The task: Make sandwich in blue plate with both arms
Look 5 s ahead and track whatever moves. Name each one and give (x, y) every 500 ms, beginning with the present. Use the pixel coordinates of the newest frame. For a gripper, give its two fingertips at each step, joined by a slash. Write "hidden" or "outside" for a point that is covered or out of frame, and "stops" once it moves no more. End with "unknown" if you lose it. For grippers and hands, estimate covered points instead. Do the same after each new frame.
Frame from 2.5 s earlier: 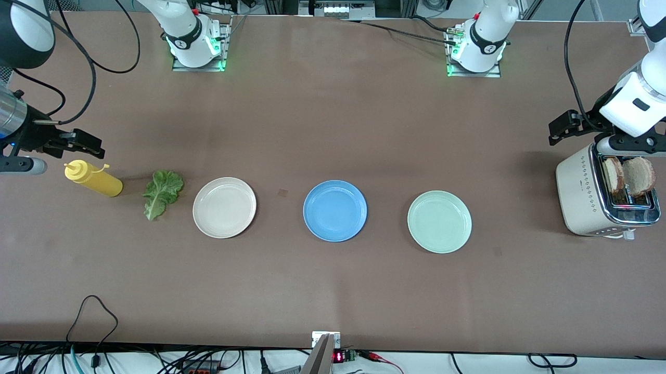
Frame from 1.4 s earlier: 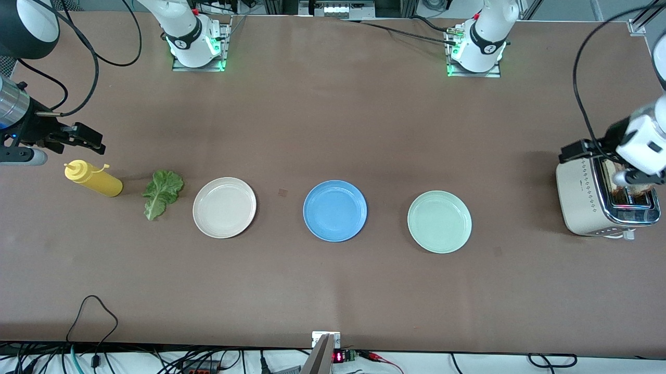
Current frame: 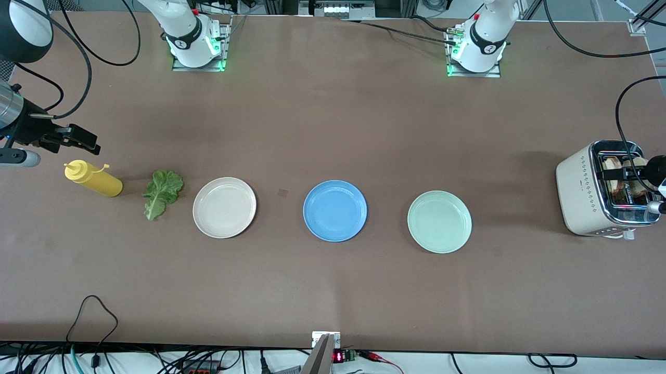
slice of bread: (611, 177) (611, 177) (611, 177) (584, 171) (541, 162) (498, 153) (422, 168) (365, 189) (344, 196) (330, 196) (325, 199)
robot's left gripper: (598, 177)/(627, 175) (601, 178)/(620, 176) (608, 179)/(612, 178) (615, 172)/(618, 172) (623, 148)/(626, 149) (518, 145)/(520, 145) (414, 168)/(416, 169) (367, 189)/(369, 189) (349, 195)/(351, 195) (329, 191)/(331, 191) (329, 197)/(330, 197)
robot's right gripper: (58, 150)/(96, 152) (60, 150)/(97, 152) (69, 155)/(105, 156) (87, 166)/(120, 168) (111, 188)/(141, 190) (133, 202)/(160, 204) (140, 202)/(166, 204) (141, 206)/(167, 207) (144, 207)/(164, 208) (153, 208)/(158, 208) (153, 211)/(154, 211)

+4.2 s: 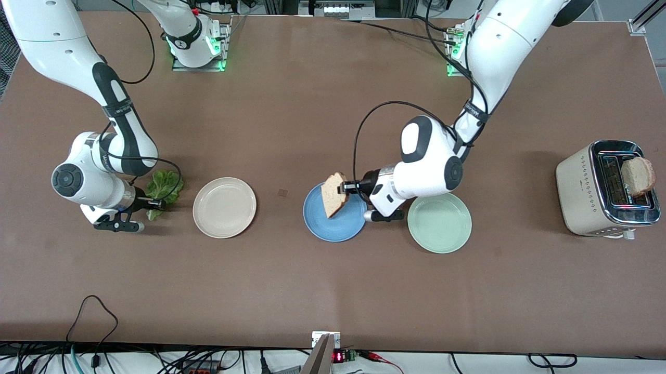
slice of bread: (334, 194) (327, 197) (326, 200) (330, 205) (333, 208) stops
green lettuce leaf: (162, 193) (163, 192) (162, 194) (155, 187) (187, 181) (234, 176) (280, 184) (315, 200) (336, 207) stops
robot's left gripper: (337, 192)/(339, 192) (329, 194)/(331, 194) (329, 197)/(331, 197) (327, 204)/(340, 203) (337, 212)/(358, 211) (357, 215)/(380, 217) (411, 213)/(439, 219) (480, 212)/(514, 214) (526, 203)/(564, 203) (562, 172)/(603, 171) (555, 150)/(596, 149)
robot's right gripper: (148, 208)/(162, 209) (154, 209)/(155, 209) (150, 212)/(151, 212) (141, 206)/(143, 207) (159, 200)/(160, 200) (216, 192)/(217, 193) (268, 198)/(268, 199) (297, 209)/(298, 210) (315, 216)/(315, 217) (318, 211)/(321, 218) (294, 203)/(306, 227)

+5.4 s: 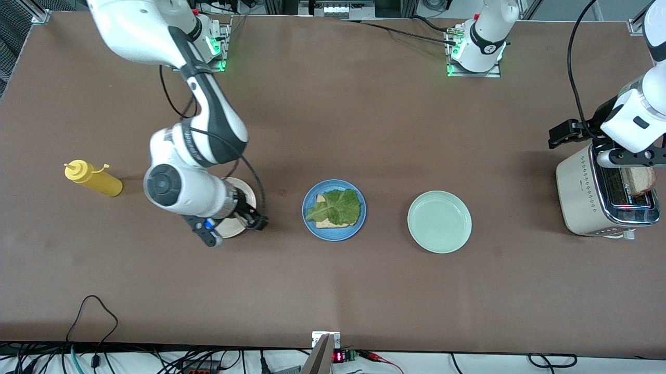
robot's left gripper: (552, 146)/(592, 146) (545, 150)/(584, 149) (549, 152)/(588, 151) (552, 156)/(591, 155) (559, 166)/(597, 164) (564, 152)/(604, 151) (566, 148)/(606, 148) (560, 149)/(601, 150) stops
robot's right gripper: (244, 198)/(264, 220) (173, 192)/(202, 204) (99, 177)/(130, 179) (59, 170)/(90, 165) (26, 162)/(56, 153) (29, 159)/(57, 145) (19, 158)/(43, 138) (45, 170)/(62, 145) (71, 179)/(85, 154) (81, 180)/(95, 155) (83, 180)/(98, 157)

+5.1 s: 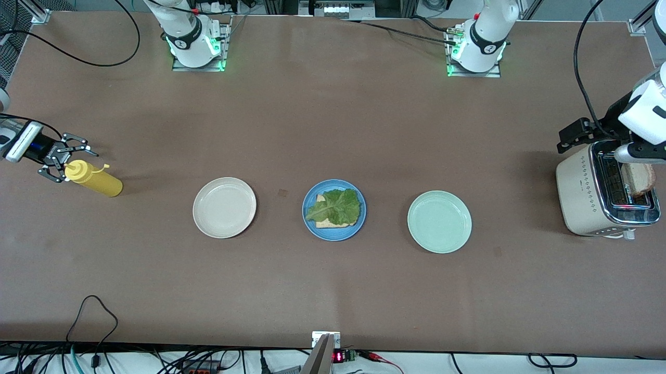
yellow mustard bottle: (95, 179) (95, 179) (95, 179) (99, 179) (100, 178) (103, 178) (97, 179) (88, 182) (104, 177) (158, 173) (204, 170)
robot's right gripper: (83, 181)/(98, 157) (87, 184)/(102, 161) (92, 188)/(107, 164) (97, 190)/(111, 166) (104, 192)/(117, 167) (114, 192)/(122, 174) (116, 193)/(123, 177) (99, 197)/(106, 179) (116, 193)/(122, 174) (158, 190)/(162, 170) (194, 187)/(199, 168)

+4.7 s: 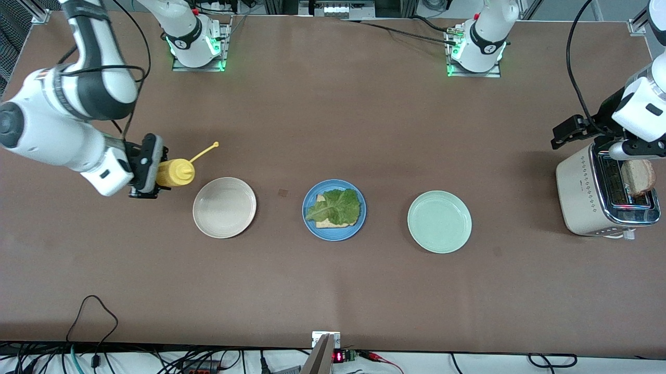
yellow mustard bottle: (173, 173) (222, 168) (266, 169) (269, 173) (243, 178) (181, 165) (125, 155) (105, 152) (98, 153) (95, 155) (91, 155)
robot's left gripper: (554, 147)/(594, 146) (554, 146)/(593, 145) (555, 147)/(594, 146) (555, 147)/(595, 146) (555, 148)/(595, 146) (546, 154)/(583, 152) (576, 169)/(612, 166) (622, 174)/(658, 175) (632, 176)/outside (629, 175)/(657, 183) (633, 176)/(647, 180)
robot's right gripper: (168, 189)/(172, 169) (215, 183)/(219, 164) (259, 181)/(262, 164) (260, 186)/(264, 169) (233, 191)/(239, 174) (175, 179)/(180, 160) (127, 173)/(129, 153) (117, 167)/(119, 150) (112, 166)/(115, 150) (109, 168)/(112, 152) (103, 167)/(108, 152)

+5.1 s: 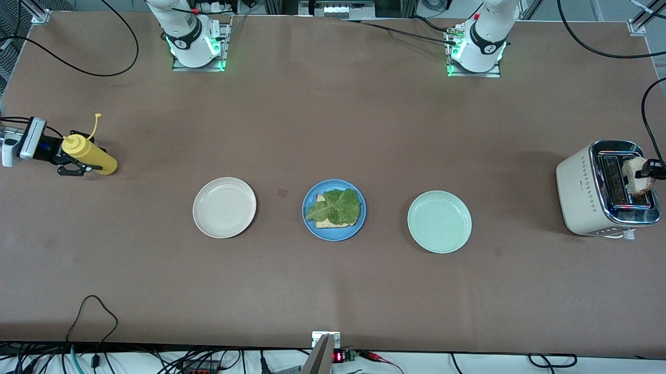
slice of bread: (637, 177) (642, 172) (609, 157) (508, 160) (408, 173) (356, 188) (339, 193) (324, 198) (325, 201) (329, 204) (332, 207)
robot's left gripper: (636, 177)/(643, 178) (648, 169)/(651, 170) (634, 154)/(637, 156) (507, 156)/(510, 158) (410, 169)/(414, 170) (355, 185)/(358, 185) (333, 193)/(336, 193) (325, 193)/(328, 193) (330, 197)/(333, 197) (334, 200)/(339, 201) (342, 209)/(355, 210)
robot's right gripper: (103, 168)/(108, 152) (106, 170)/(111, 153) (102, 174)/(109, 149) (100, 172)/(107, 147) (90, 170)/(100, 145) (79, 165)/(90, 141) (63, 163)/(75, 138) (44, 163)/(56, 136) (3, 156)/(18, 125) outside/(8, 104) (49, 162)/(70, 129)

